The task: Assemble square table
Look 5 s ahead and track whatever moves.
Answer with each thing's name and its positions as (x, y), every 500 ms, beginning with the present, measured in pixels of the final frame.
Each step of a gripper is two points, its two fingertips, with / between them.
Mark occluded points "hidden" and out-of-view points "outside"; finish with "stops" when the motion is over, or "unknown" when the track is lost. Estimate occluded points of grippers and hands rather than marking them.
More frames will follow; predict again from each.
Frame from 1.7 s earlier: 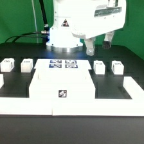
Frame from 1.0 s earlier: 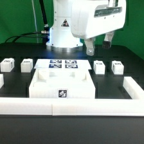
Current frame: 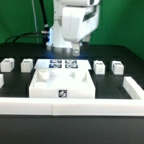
white square tabletop: (62, 83) (63, 83) (64, 83) (67, 84) (80, 86) (92, 87) (101, 88) (103, 88) stops
gripper: (76, 55)/(82, 49) (62, 75)/(61, 67) (60, 78)/(59, 72) (60, 75)/(60, 74) (61, 75)/(61, 74) (83, 79)/(83, 78) (94, 81)/(94, 80) (94, 83)/(94, 79) (95, 85)/(93, 77) (95, 85)/(94, 76) (112, 67)/(117, 62)

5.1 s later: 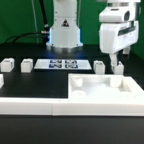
white table leg with tags: (118, 67) (118, 67) (118, 67) (118, 67) (118, 67) (118, 67) (117, 67) (116, 63) (115, 51) (115, 42) (117, 41)
gripper: (116, 65)/(123, 60) (115, 65)/(127, 61) (114, 64)/(133, 62) (111, 63)/(130, 62) (113, 63)/(132, 63) (110, 64)/(129, 64) (112, 66)/(124, 66) (114, 66)/(122, 66) (112, 52)/(121, 52) (110, 35)/(120, 34) (114, 36)/(125, 34)

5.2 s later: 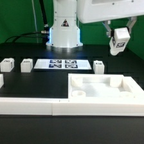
white table leg with tags: (119, 41) (128, 50) (137, 51) (132, 59) (130, 72) (130, 77) (130, 80) (130, 81) (129, 80) stops
gripper: (113, 37)/(124, 35) (120, 42)/(131, 41) (129, 42)/(140, 41) (124, 51)/(136, 50) (122, 64)/(134, 63) (122, 68)/(134, 67) (122, 72)/(133, 71) (122, 73)/(134, 72) (115, 74)/(140, 71) (115, 74)/(140, 71) (118, 72)/outside

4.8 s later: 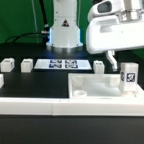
gripper: (120, 70)/outside (113, 73)/(140, 70) (118, 74)/outside (122, 73)/(139, 71) (123, 73)/(137, 73) (128, 73)/(137, 76) (127, 74)/(138, 79) (120, 74)/(142, 80) (116, 76)/outside (118, 77)/(143, 76) (123, 76)/(136, 77)

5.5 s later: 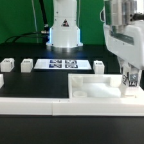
gripper: (126, 75)/(132, 79) (121, 75)/(137, 81) (115, 77)/(142, 80) (117, 76)/outside (123, 76)/(137, 77) (125, 75)/(131, 79) (121, 77)/(143, 81) (118, 78)/outside (118, 79)/(143, 75) (124, 78)/(137, 77) (122, 76)/(134, 79)

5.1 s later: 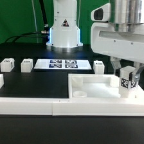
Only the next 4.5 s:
white square tabletop: (103, 88) (103, 88) (103, 88) (102, 88) (101, 88) (102, 88) (103, 86) (103, 85) (103, 86) (102, 88)
gripper: (121, 77)/(132, 80) (121, 76)/(127, 80) (115, 75)/(140, 80) (112, 77)/(142, 78) (115, 79)/(133, 79) (120, 79)/(133, 81) (123, 77)/(130, 82) (127, 76)/(128, 81) (128, 75)/(127, 81) (128, 73)/(128, 84)

